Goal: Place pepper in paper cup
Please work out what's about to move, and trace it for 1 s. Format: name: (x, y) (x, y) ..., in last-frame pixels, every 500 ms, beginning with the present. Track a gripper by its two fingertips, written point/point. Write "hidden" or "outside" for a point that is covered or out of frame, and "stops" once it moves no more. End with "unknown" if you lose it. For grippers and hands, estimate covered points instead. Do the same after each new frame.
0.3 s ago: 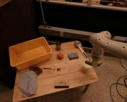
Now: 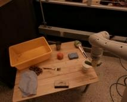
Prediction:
robot's right gripper: (93, 64)/(94, 63) (92, 67)/(94, 60) (90, 68)/(95, 58)

